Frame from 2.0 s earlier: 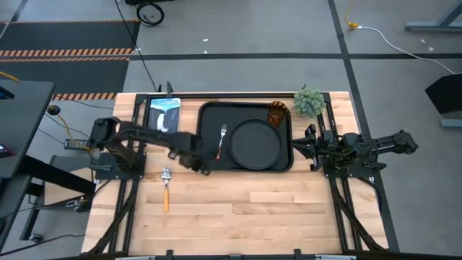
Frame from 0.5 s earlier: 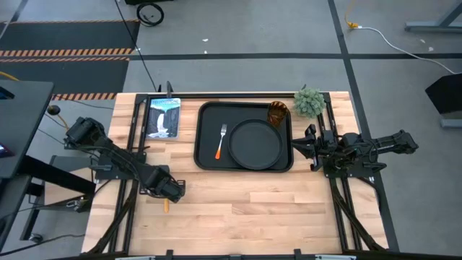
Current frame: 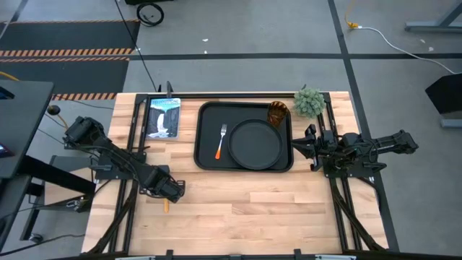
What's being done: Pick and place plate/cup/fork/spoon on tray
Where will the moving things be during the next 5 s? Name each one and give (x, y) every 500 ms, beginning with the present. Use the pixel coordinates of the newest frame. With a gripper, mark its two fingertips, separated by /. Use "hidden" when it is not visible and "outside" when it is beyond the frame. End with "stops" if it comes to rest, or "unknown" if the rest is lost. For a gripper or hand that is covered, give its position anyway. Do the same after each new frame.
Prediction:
spoon with orange handle: (166, 189) (169, 188) (184, 165) (203, 138) (213, 135) stops
robot's left gripper: (165, 192)/(171, 192) (168, 191)/(171, 191) (180, 174)/(182, 174) (205, 136)/(207, 136) (213, 136)/(215, 136) (211, 137)/(214, 138) (220, 131)/(225, 136) (249, 132)/(252, 139) (252, 150)/(252, 159) (226, 168)/(224, 176) (213, 174)/(211, 182)

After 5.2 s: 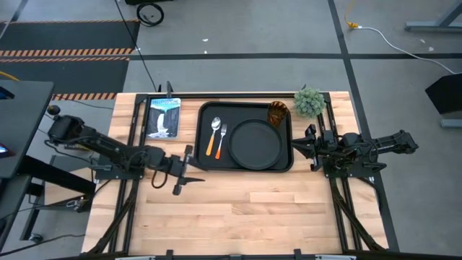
robot's left gripper: (208, 172)/(206, 180) (191, 169)/(188, 178) (190, 169)/(187, 178) (186, 168)/(184, 176) (181, 166)/(179, 173) (181, 161)/(179, 169) stops
robot's right gripper: (292, 144)/(292, 141) (292, 144)/(292, 141) (292, 144)/(292, 141) (292, 144)/(292, 141) (292, 144)/(292, 141) (292, 144)/(292, 141) (292, 144)/(292, 141) (292, 144)/(292, 141) (289, 147)/(289, 144) (291, 135)/(291, 134) (292, 131)/(292, 129)

